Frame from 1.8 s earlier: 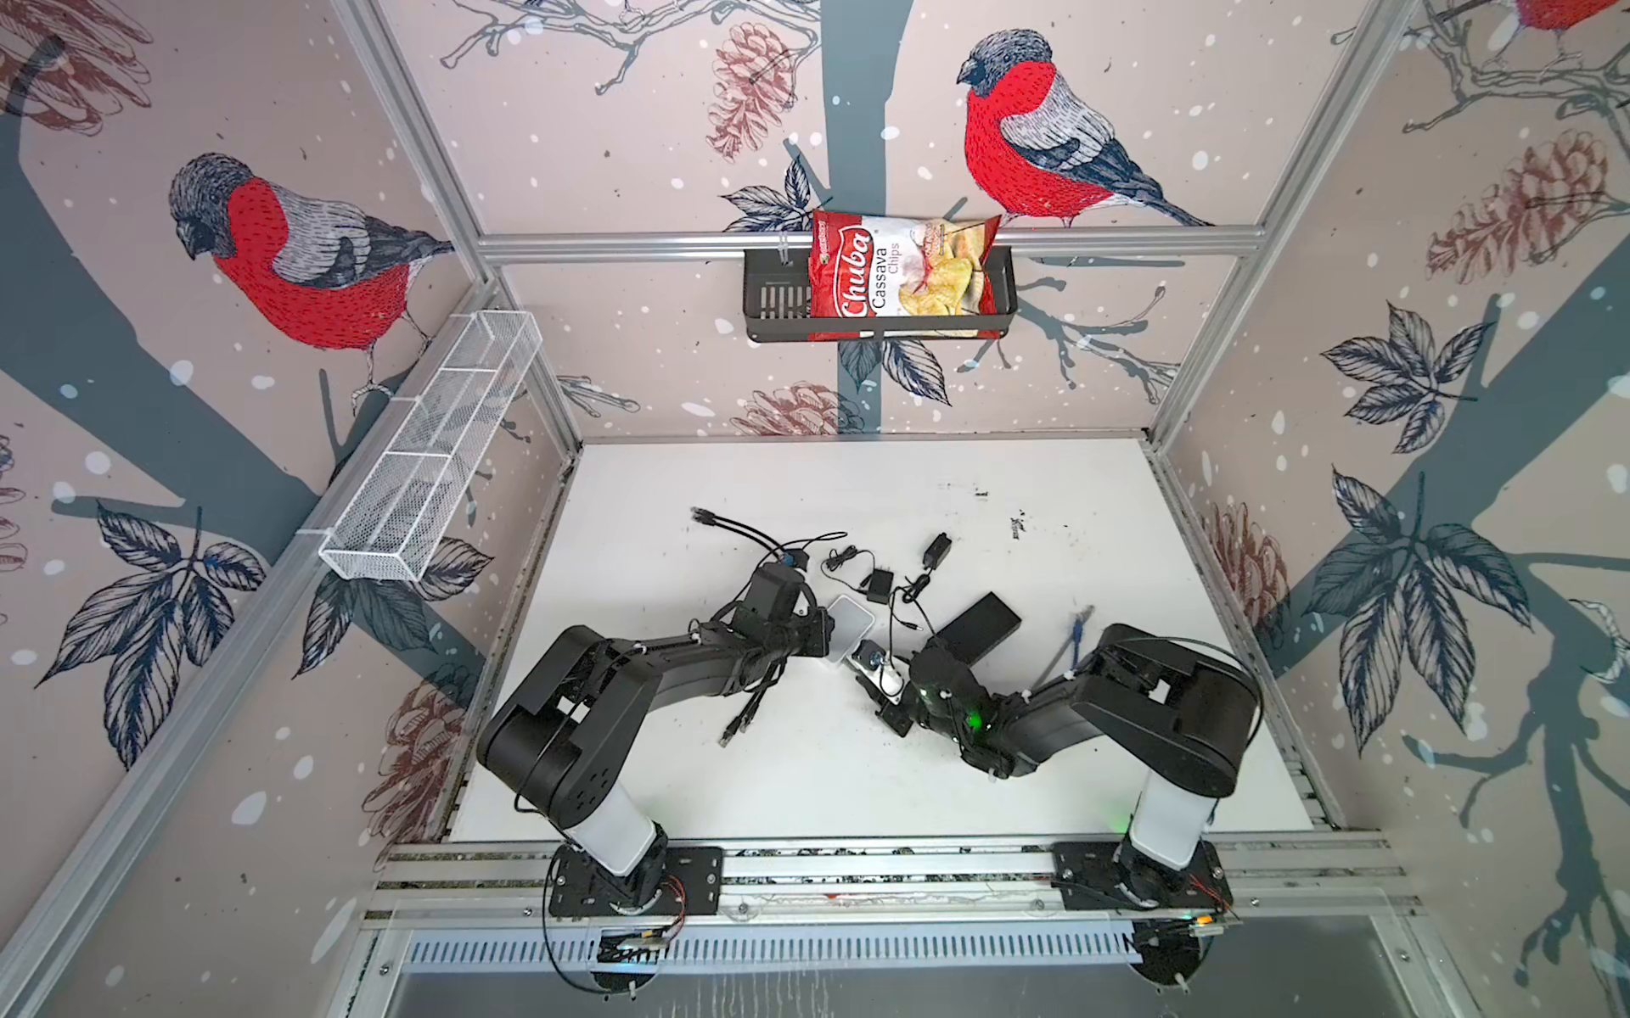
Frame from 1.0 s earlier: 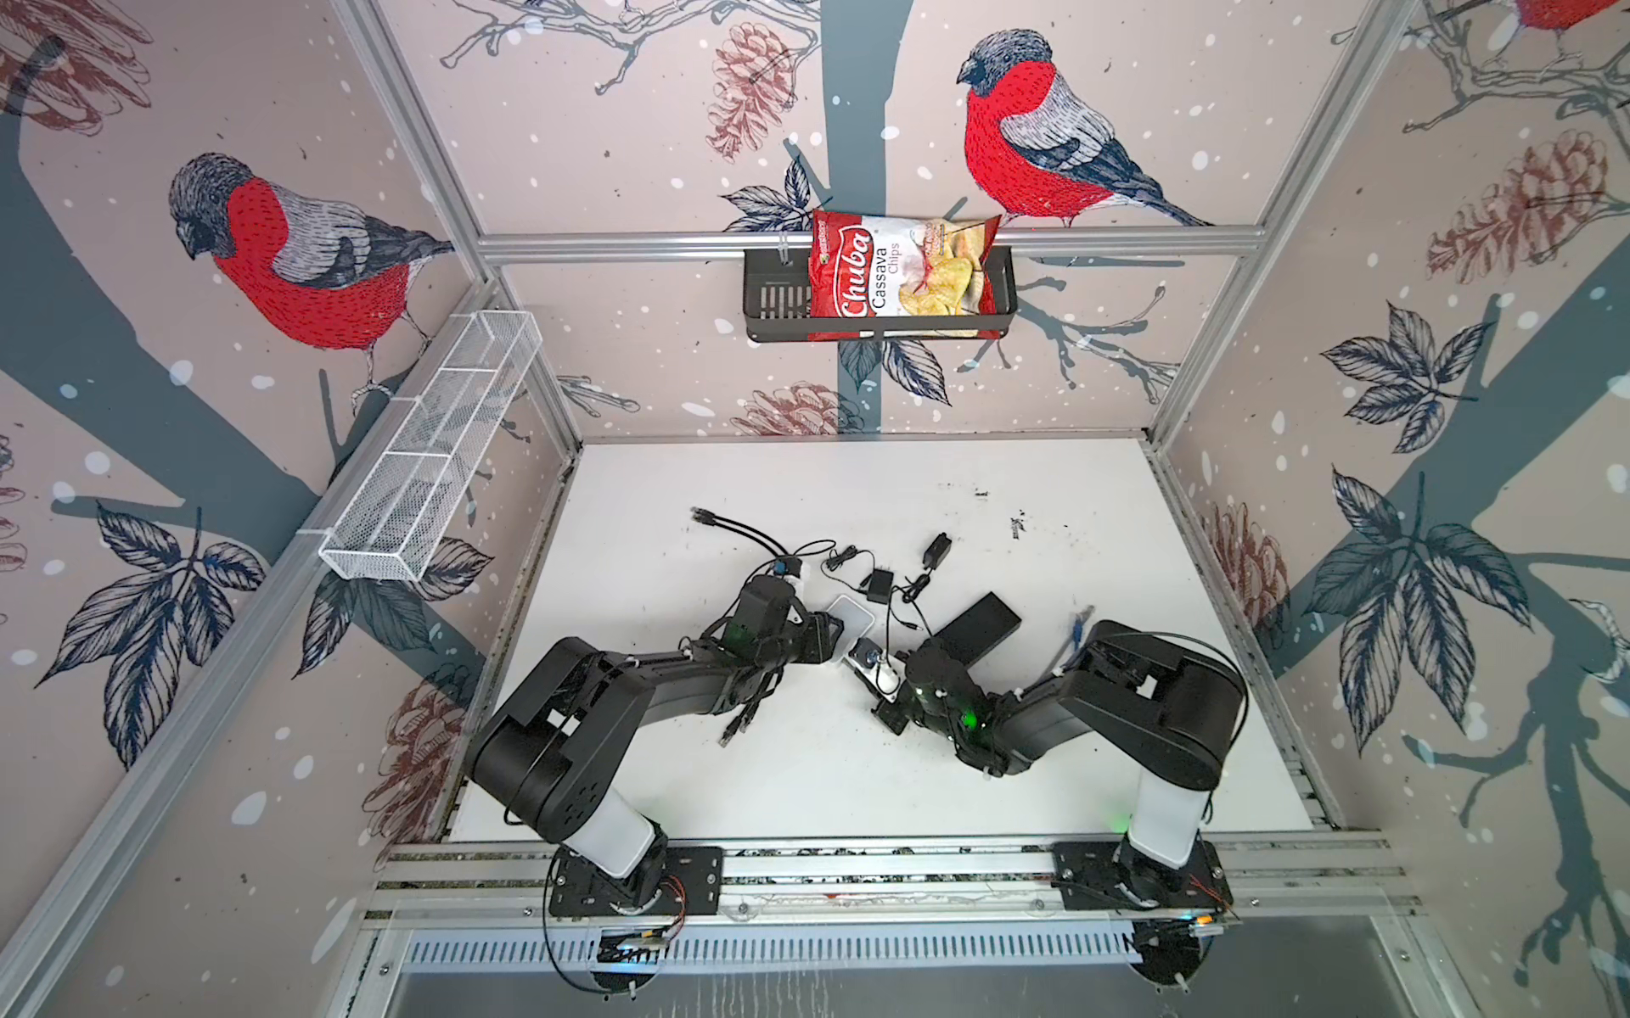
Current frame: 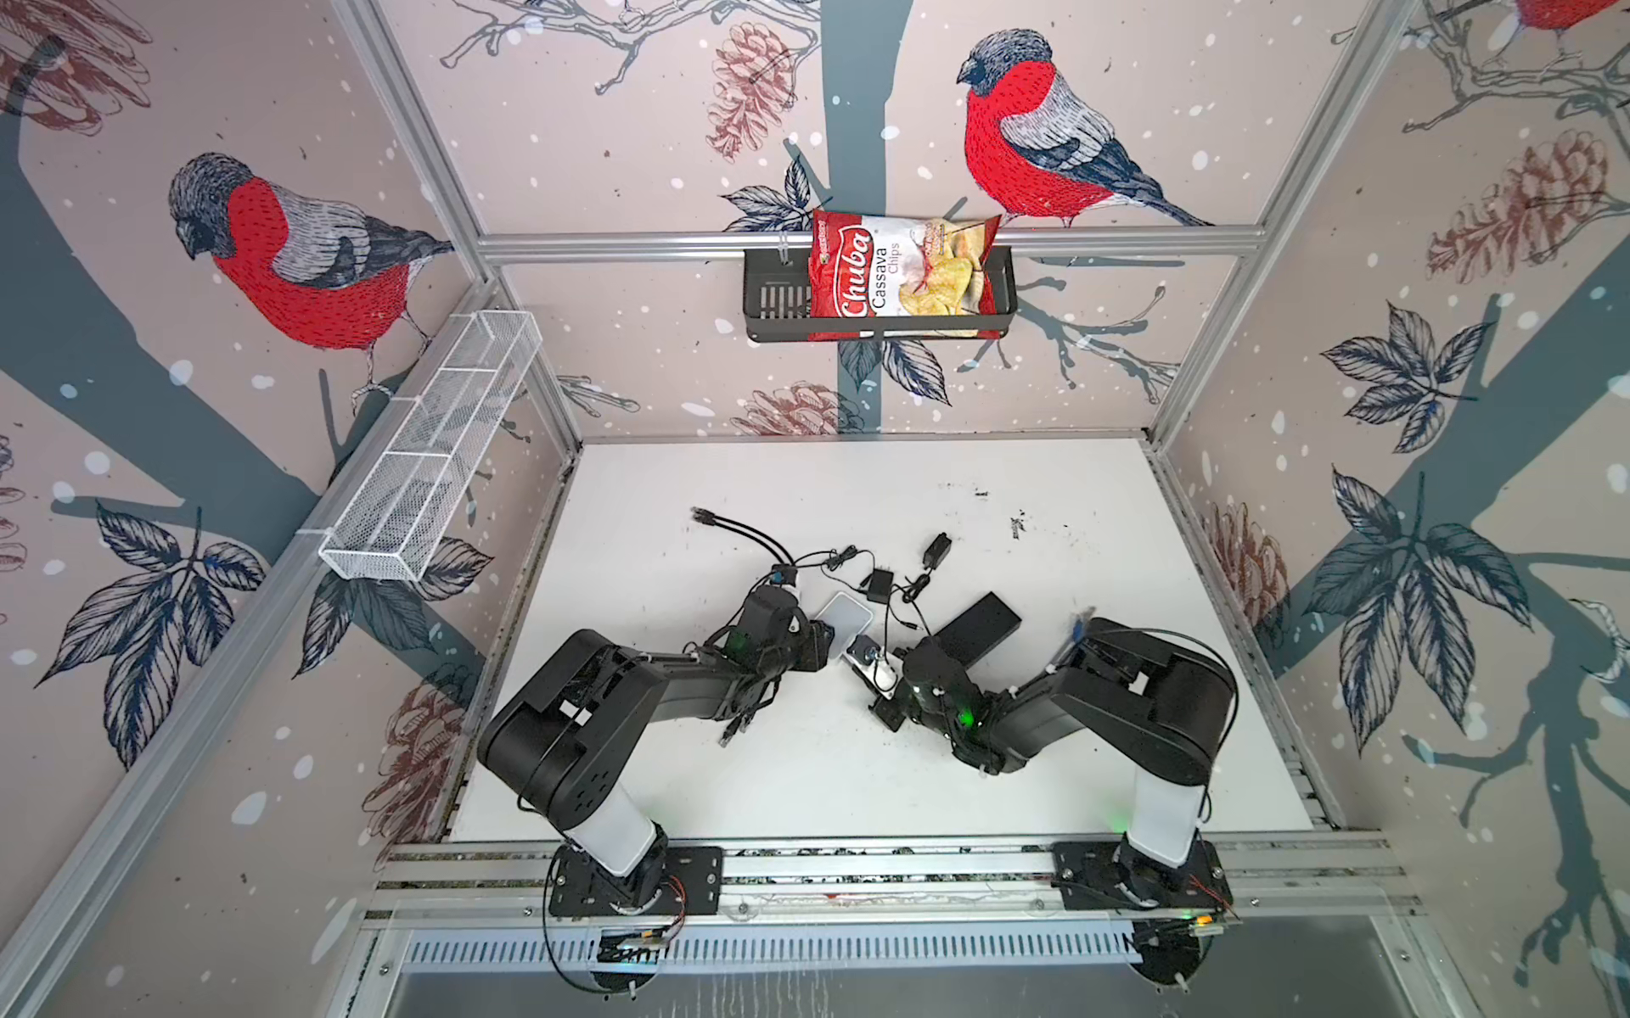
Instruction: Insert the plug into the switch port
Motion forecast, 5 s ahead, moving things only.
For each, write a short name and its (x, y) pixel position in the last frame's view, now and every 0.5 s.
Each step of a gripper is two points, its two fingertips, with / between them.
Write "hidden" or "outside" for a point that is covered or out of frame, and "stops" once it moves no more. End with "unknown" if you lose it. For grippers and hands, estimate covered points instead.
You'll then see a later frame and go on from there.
robot's left gripper: (806, 634)/(833, 634) (810, 632)/(837, 634) (815, 638)/(852, 646) (823, 629)/(856, 639) (823, 630)/(853, 639) (822, 630)/(852, 638) (820, 625)/(850, 633) (828, 628)/(866, 640) (822, 628)/(872, 643) (806, 624)/(857, 635) (791, 591)/(845, 598)
robot's right gripper: (855, 670)/(858, 665) (855, 669)/(859, 663) (864, 673)/(868, 667) (865, 673)/(869, 668) (864, 670)/(868, 665) (863, 664)/(867, 659) (859, 659)/(863, 654) (859, 658)/(866, 649) (859, 661)/(872, 644) (861, 659)/(877, 639) (861, 634)/(878, 613)

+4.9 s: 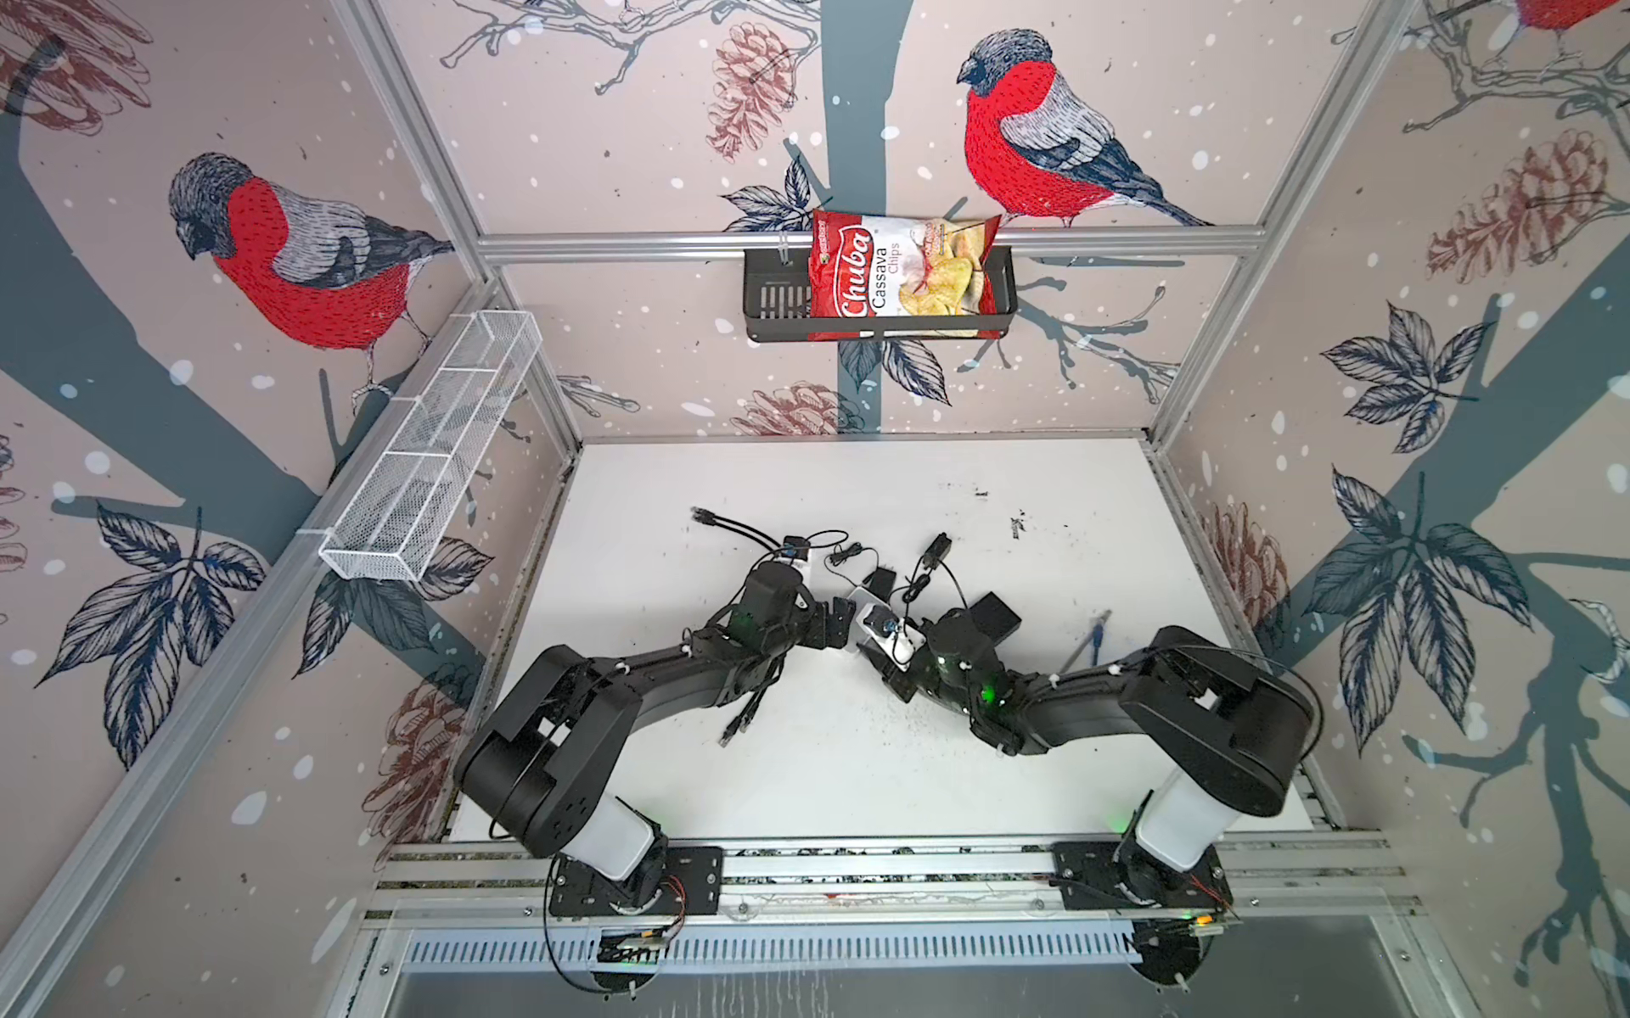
black power adapter with thin cord: (935, 550) (935, 550) (935, 550) hidden hidden hidden hidden hidden (971, 533) (989, 523) (991, 522)
robot's left gripper: (799, 596)/(852, 605) (762, 589)/(819, 591) (739, 598)/(797, 594) (719, 601)/(776, 590) (715, 604)/(772, 593) (714, 609)/(771, 597) (713, 612)/(770, 601) (727, 602)/(784, 600) (793, 587)/(850, 605) (889, 586)/(940, 621) (932, 599)/(975, 643)
robot's right gripper: (859, 645)/(875, 623) (863, 604)/(912, 561) (885, 560)/(941, 542) (890, 593)/(932, 578) (893, 608)/(915, 597) (897, 622)/(913, 614) (906, 616)/(909, 615) (911, 594)/(913, 594) (952, 562)/(953, 562) (1006, 557)/(1007, 558) (1026, 565)/(1027, 565)

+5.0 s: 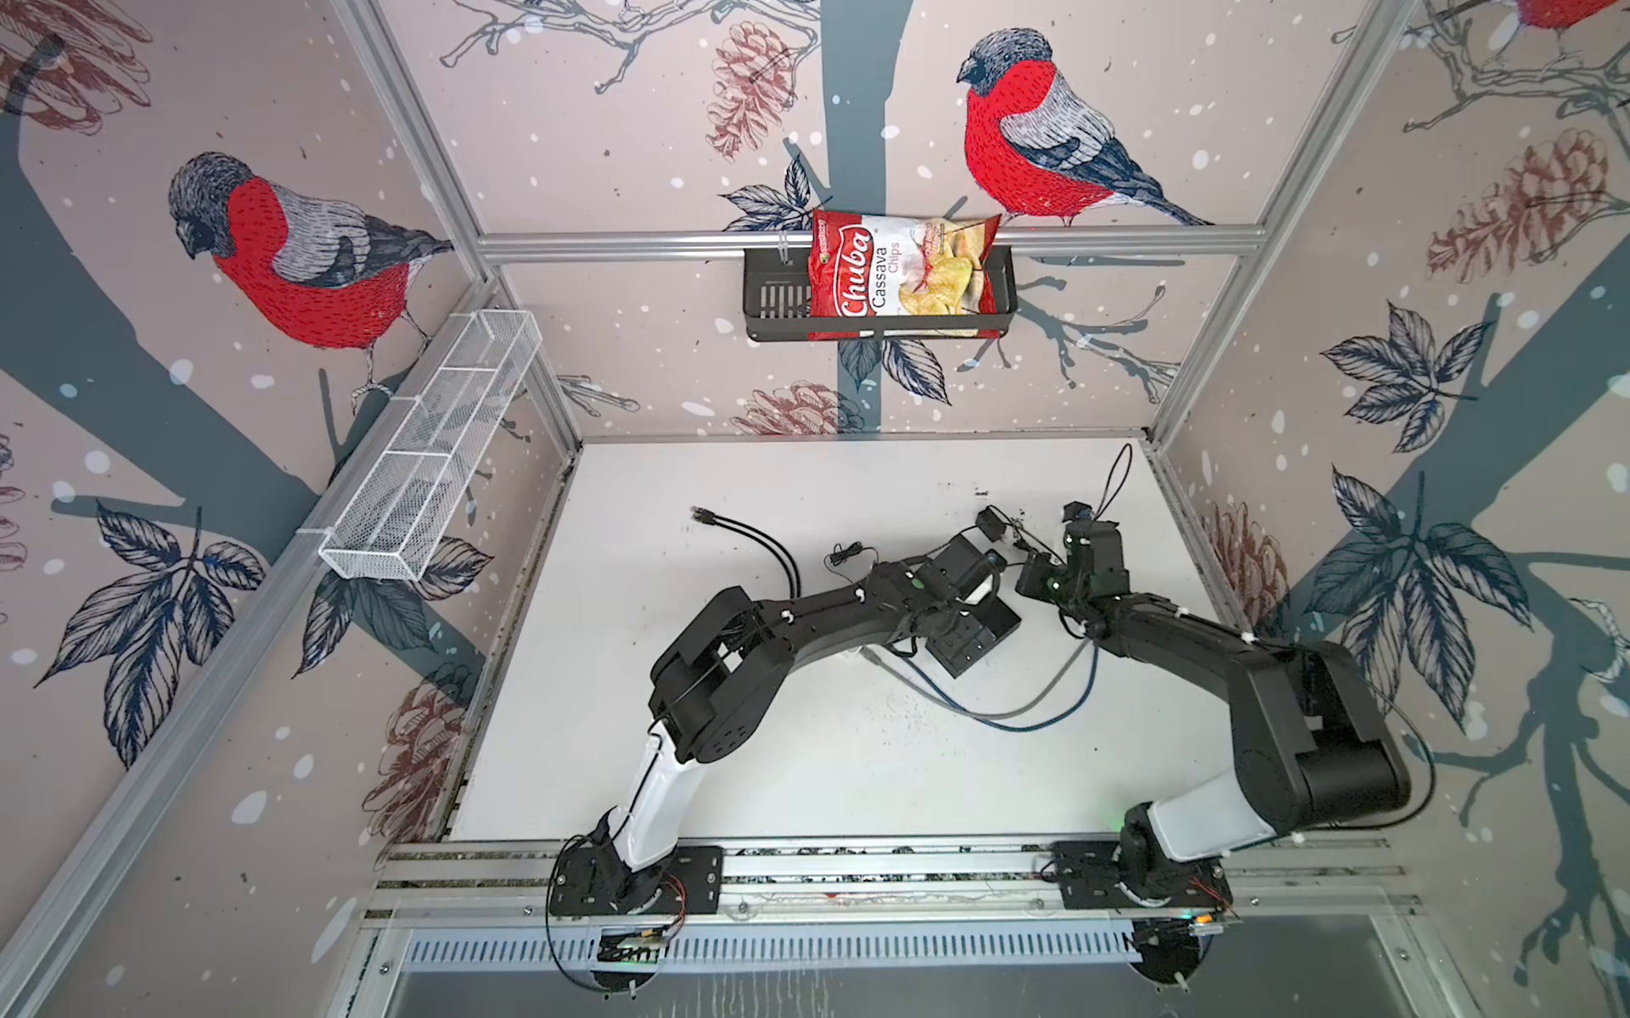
black network switch: (973, 631) (973, 631) (973, 631) (970, 633) (951, 636) (928, 626) (907, 613) (900, 611) stops
robot's left gripper: (934, 599)/(976, 643) (951, 607)/(990, 652) (955, 609)/(992, 652) (962, 617)/(987, 646) (938, 611)/(966, 643) (920, 586)/(953, 617) (886, 584)/(922, 611) (877, 587)/(913, 613) stops
robot's right gripper: (1027, 565)/(1029, 566) (1044, 573)/(1045, 574) (1047, 579)/(1048, 579) (1037, 557)/(1051, 561) (1031, 539)/(1050, 539) (1027, 569)/(1046, 555) (1036, 589)/(1045, 577) (1040, 597)/(1047, 585) stops

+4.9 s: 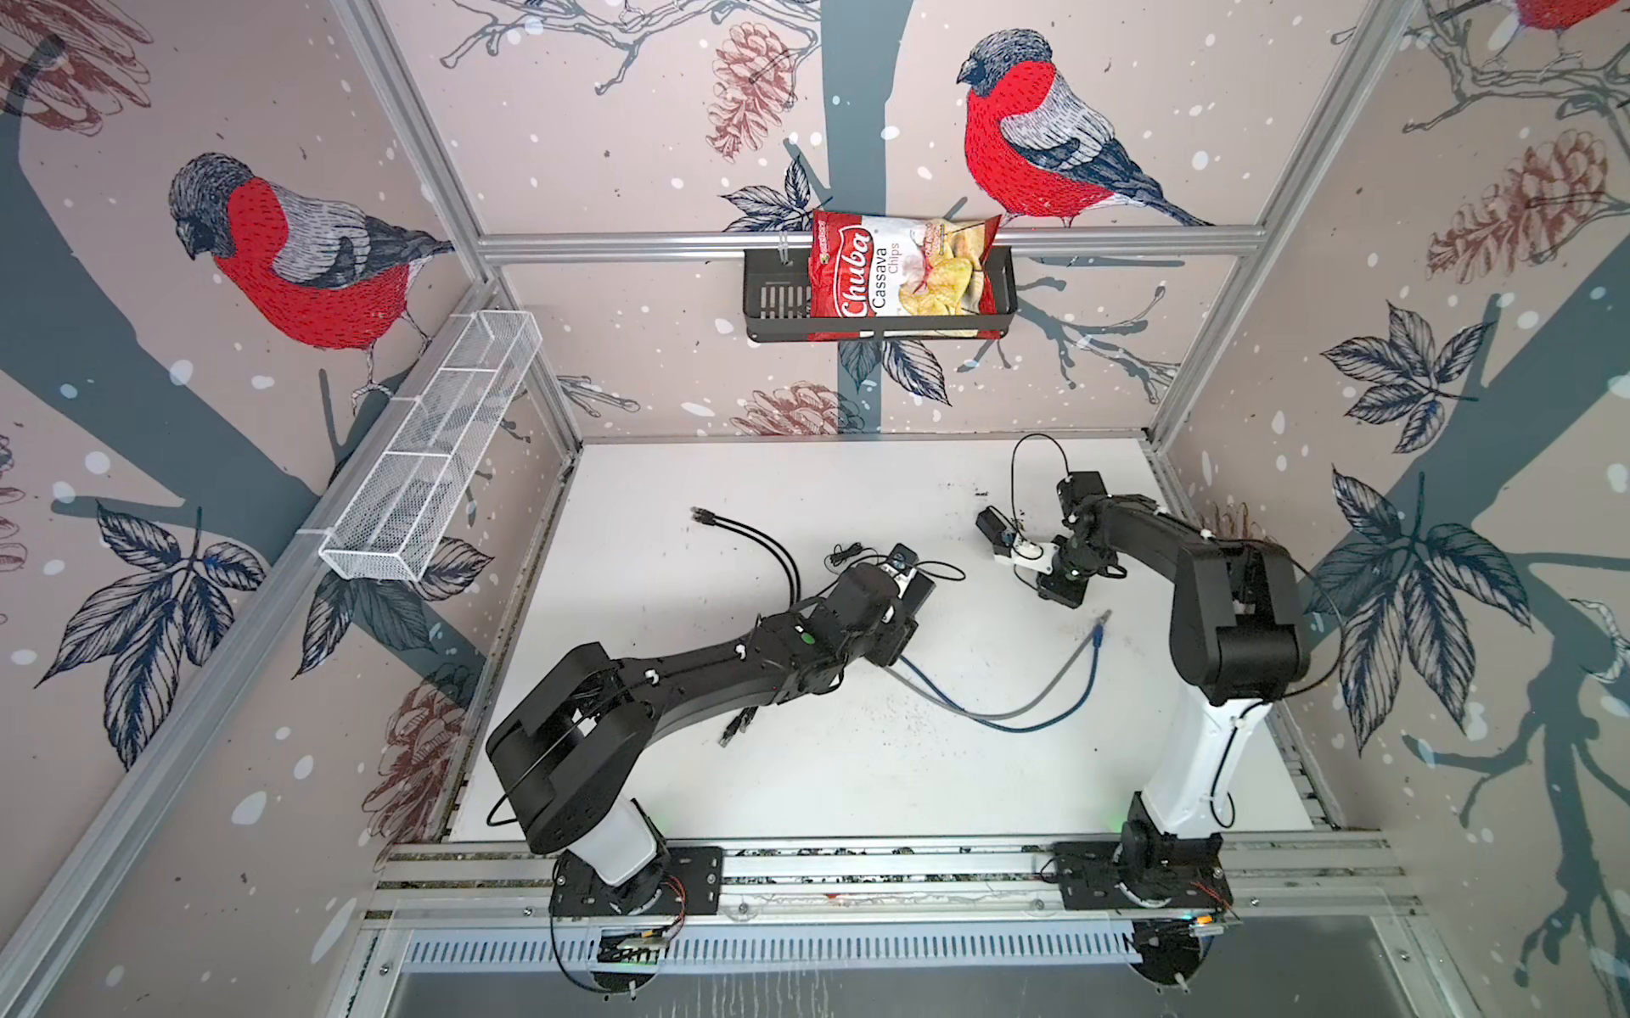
black network switch: (896, 611) (886, 623) (873, 637) (864, 655) (872, 657) (876, 655) stops
black power adapter with thin cord: (996, 529) (984, 539) (969, 549) (952, 557) (957, 551) (943, 567) (936, 575) (928, 586) (918, 610) (914, 641) (914, 641)
robot's left gripper: (873, 592)/(909, 618) (866, 595)/(902, 621) (847, 612)/(884, 637) (848, 633)/(882, 663) (857, 635)/(888, 671) (861, 634)/(891, 671) (863, 627)/(894, 663) stops
robot's right gripper: (1042, 599)/(1043, 595) (1007, 576)/(1009, 574) (943, 575)/(945, 574) (917, 568)/(919, 567) (923, 566)/(924, 565) (924, 573)/(925, 573) (920, 599)/(921, 598) (933, 579)/(934, 578) (919, 591)/(919, 590) (910, 599)/(911, 598) (907, 598)/(908, 596)

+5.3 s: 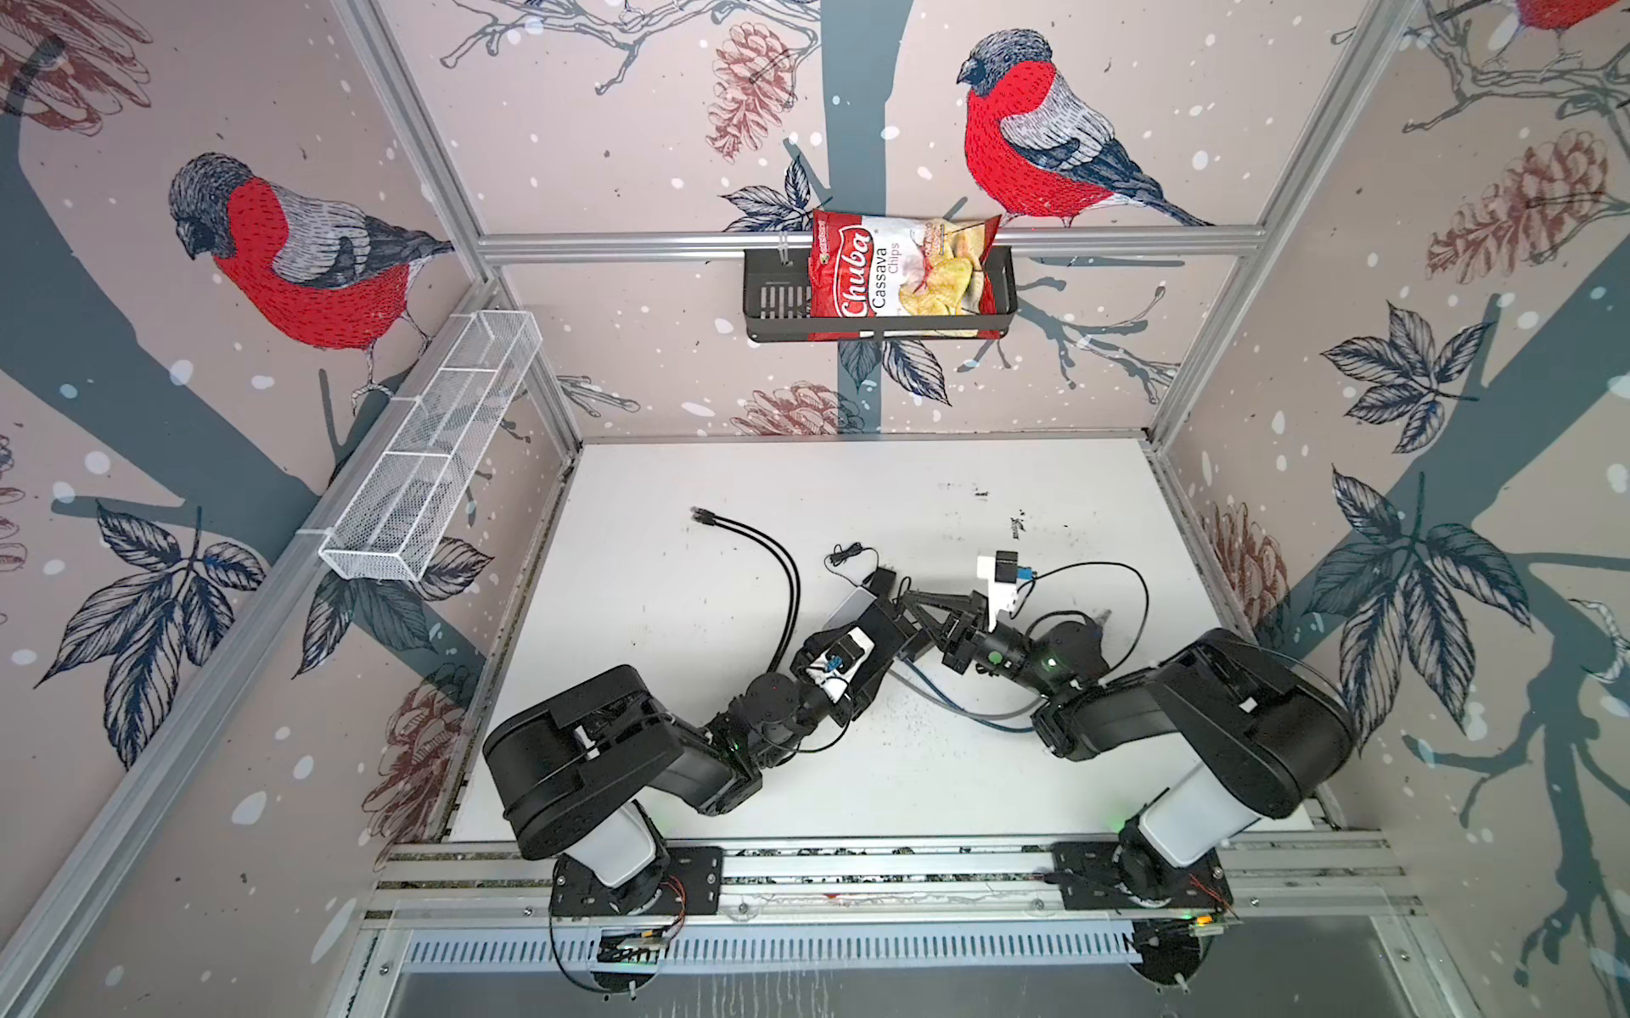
robot's right gripper: (905, 599)/(906, 598) (911, 606)/(911, 605) (906, 599)/(907, 597) (905, 601)/(905, 600) (907, 603)/(907, 602) (906, 606)/(907, 605) (903, 608)/(904, 606) (899, 610)/(901, 607) (898, 619)/(905, 611) (909, 614)/(943, 589) (950, 604)/(997, 601)

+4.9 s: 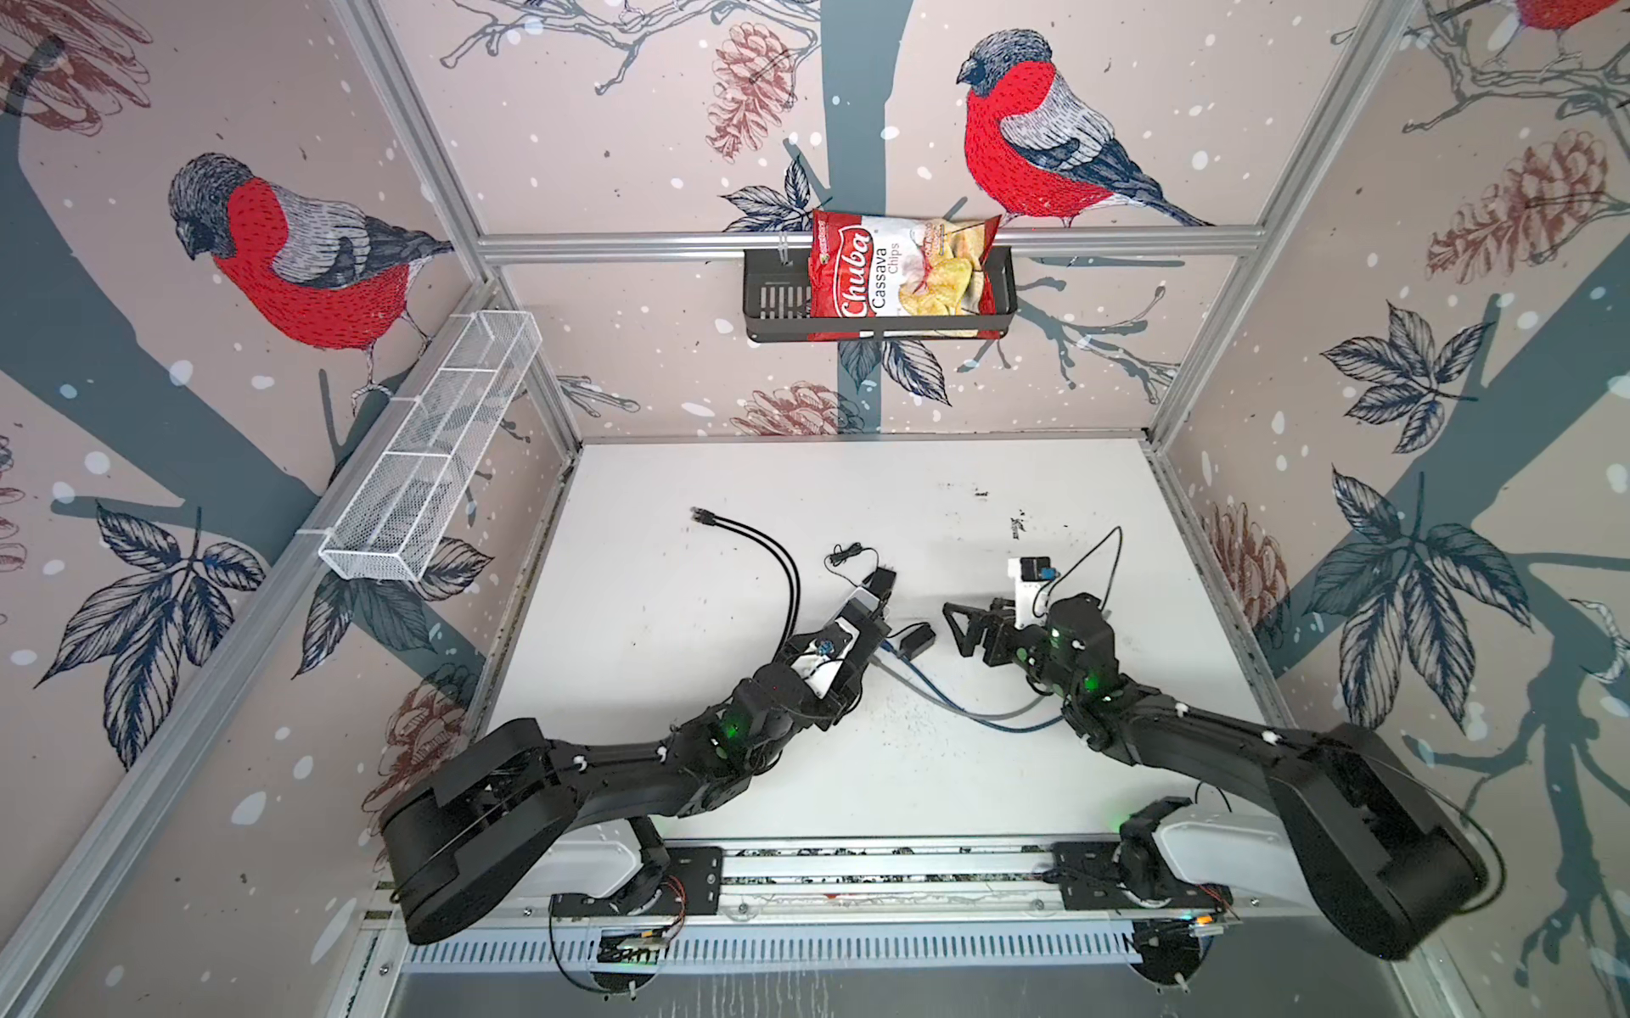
white network switch: (853, 621) (853, 621) (858, 616) (863, 605) (874, 571) (881, 553) stops
black power adapter with thin cord: (914, 641) (914, 641) (912, 641) (895, 635) (888, 608) (888, 592) stops
black plug adapter with short cord: (868, 575) (868, 575) (868, 575) (873, 567) (894, 538) (906, 523) stops
blue ethernet cable: (1001, 697) (1001, 697) (1001, 697) (1005, 687) (1013, 666) (1017, 655) stops
grey ethernet cable: (991, 690) (991, 690) (991, 690) (995, 677) (1003, 654) (1007, 642) stops
robot's left gripper: (828, 631)/(864, 661) (810, 634)/(848, 659) (794, 643)/(834, 665) (792, 642)/(832, 663) (797, 642)/(837, 663) (818, 636)/(855, 658) (824, 632)/(858, 656) (823, 619)/(861, 645) (809, 614)/(857, 646) (802, 609)/(852, 641) (786, 597)/(841, 622)
robot's right gripper: (945, 608)/(991, 603) (911, 645)/(962, 624) (889, 680)/(939, 649) (881, 658)/(934, 635) (893, 616)/(947, 603) (901, 595)/(954, 585) (914, 599)/(967, 588) (921, 585)/(975, 576) (928, 580)/(983, 572) (929, 578)/(984, 570) (908, 585)/(961, 565)

